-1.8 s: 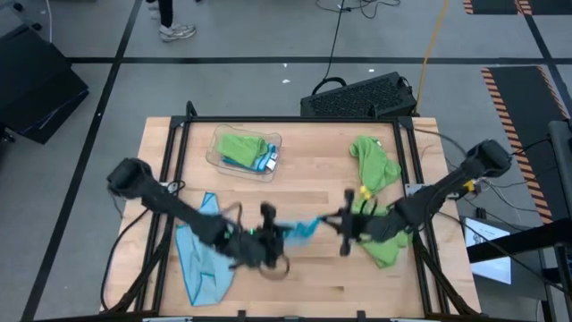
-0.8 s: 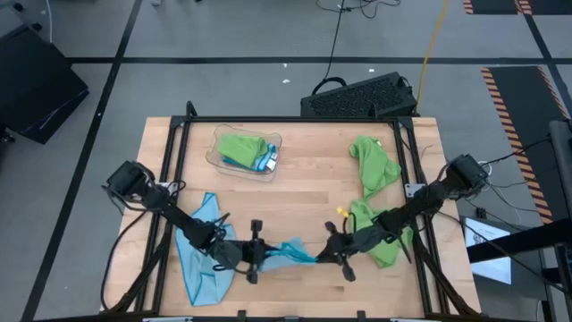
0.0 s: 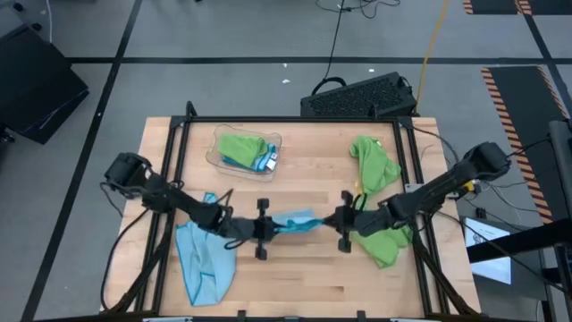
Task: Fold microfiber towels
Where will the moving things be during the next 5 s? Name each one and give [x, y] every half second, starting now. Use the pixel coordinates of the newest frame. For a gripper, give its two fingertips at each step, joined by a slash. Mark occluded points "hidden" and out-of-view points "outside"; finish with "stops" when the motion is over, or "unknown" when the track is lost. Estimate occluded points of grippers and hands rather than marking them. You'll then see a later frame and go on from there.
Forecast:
blue microfiber towel: [297, 221] [282, 248] [277, 245] [274, 241] stops
robot's left gripper: [287, 230]/[286, 231] [273, 261]/[273, 261] [266, 256]/[266, 257] [266, 244]/[267, 245] [266, 232]/[267, 236] [262, 218]/[267, 229] [260, 219]/[265, 231] [259, 217]/[264, 228] [260, 229]/[260, 230] stops
robot's right gripper: [321, 224]/[321, 223] [306, 265]/[306, 264] [293, 256]/[293, 256] [292, 241]/[292, 240] [293, 235]/[294, 230] [293, 235]/[295, 223] [303, 241]/[303, 234] [303, 237]/[303, 227] [302, 235]/[302, 234] stops

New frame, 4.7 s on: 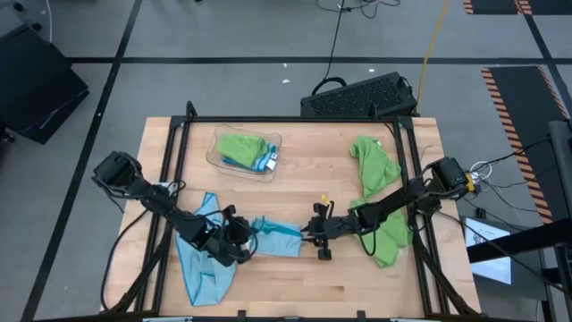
robot's left gripper: [256, 230]/[256, 230] [256, 230]/[256, 230] [254, 229]/[254, 230] [253, 224]/[254, 226] [254, 214]/[258, 222] [270, 230]/[271, 236] [265, 223]/[266, 228] [263, 223]/[264, 228] [270, 246]/[271, 252] [278, 243]/[279, 257] [270, 234]/[271, 246]
robot's right gripper: [301, 239]/[301, 232] [300, 235]/[300, 234] [298, 229]/[298, 229] [298, 225]/[298, 223] [298, 219]/[300, 210] [288, 239]/[289, 232] [284, 231]/[284, 231] [283, 233]/[283, 233] [302, 241]/[302, 241] [311, 251]/[311, 251] [311, 251]/[311, 251]

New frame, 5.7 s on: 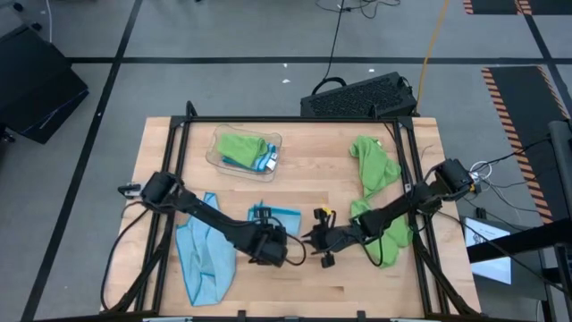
blue microfiber towel: [273, 223] [274, 224] [274, 224] [274, 224] [274, 224] [274, 224] [274, 224] [269, 221] [261, 191] [253, 161] [248, 144]
robot's left gripper: [271, 230]/[271, 231] [272, 233]/[272, 233] [273, 233]/[273, 233] [273, 232]/[273, 234] [277, 232]/[277, 242] [278, 226]/[279, 239] [275, 223]/[276, 233] [266, 222]/[266, 223] [258, 213]/[258, 213] [243, 164]/[243, 165] [252, 131]/[253, 132]
robot's right gripper: [303, 240]/[303, 237] [301, 241]/[301, 227] [288, 246]/[287, 232] [286, 235]/[286, 231] [286, 232]/[286, 231] [285, 231]/[285, 231] [285, 233]/[285, 232] [284, 233]/[285, 229] [291, 230]/[292, 220] [312, 226]/[313, 215] [314, 225]/[315, 214]

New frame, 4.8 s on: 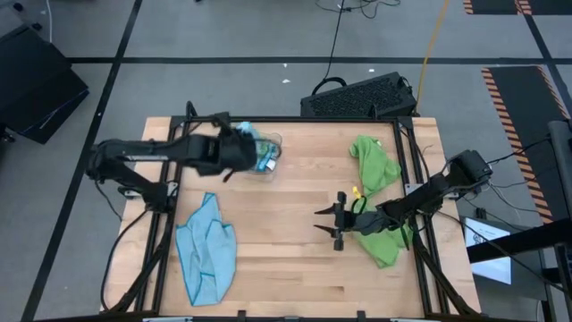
robot's left gripper: [241, 129]/[242, 130] [248, 138]/[248, 138] [246, 131]/[246, 132] [246, 130]/[246, 131] [246, 132]/[247, 133] [246, 133]/[246, 134] [240, 137]/[241, 142] [230, 140]/[232, 146] [234, 125]/[234, 125] [232, 133]/[232, 134] [230, 137]/[231, 138]
robot's right gripper: [314, 224]/[315, 214] [309, 207]/[313, 197] [288, 169]/[292, 159] [260, 149]/[266, 140] [257, 146]/[263, 138] [260, 144]/[260, 143] [261, 142]/[261, 142] [262, 140]/[262, 139] [266, 133]/[266, 133] [267, 140]/[267, 140] [267, 145]/[267, 144]

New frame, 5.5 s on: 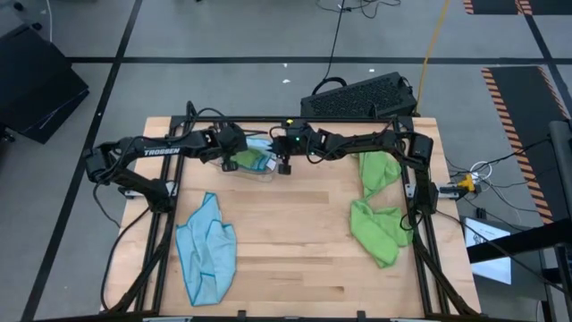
blue microfiber towel: [251, 145] [250, 150] [250, 157] [251, 157] [250, 155] [248, 151] stops
robot's left gripper: [231, 142]/[231, 144] [225, 145]/[226, 147] [222, 145]/[223, 148] [243, 152]/[243, 154] [241, 144]/[242, 146] [239, 134]/[241, 136] [252, 166]/[253, 168] [255, 189]/[256, 191] [266, 214]/[266, 217] [275, 225]/[275, 228] [274, 228]/[274, 231]
robot's right gripper: [267, 149]/[267, 148] [267, 155]/[267, 149] [267, 155]/[268, 147] [288, 162]/[288, 154] [311, 170]/[313, 161] [317, 175]/[318, 167] [316, 177]/[318, 169] [316, 191]/[318, 183] [345, 206]/[348, 198] [363, 194]/[368, 186] [369, 183]/[373, 178]

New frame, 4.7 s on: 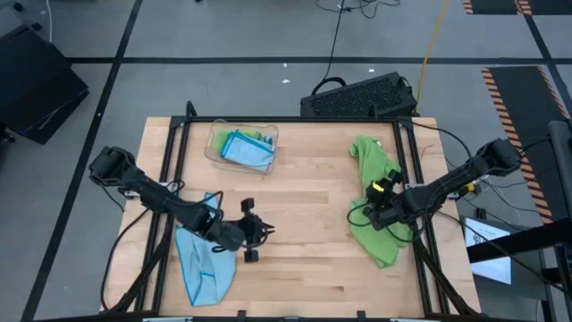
green microfiber towel: [374, 165] [374, 166] [351, 181] [335, 198] [325, 210] [323, 211] [319, 212] [315, 214] stops
robot's left gripper: [274, 228]/[275, 231] [274, 228]/[274, 231] [275, 222]/[275, 225] [293, 217]/[294, 225] [301, 218]/[302, 233] [304, 221]/[305, 233] [293, 226]/[293, 227] [281, 230]/[281, 237] [281, 243]/[280, 252] [286, 238]/[285, 248] [297, 234]/[296, 245]
robot's right gripper: [367, 187]/[372, 180] [369, 183]/[369, 182] [336, 200]/[336, 200] [329, 220]/[329, 220] [325, 224]/[325, 223] [310, 228]/[310, 227] [316, 232]/[316, 223] [331, 229]/[332, 220] [337, 222]/[338, 213] [340, 217]/[341, 208] [340, 217]/[341, 208]

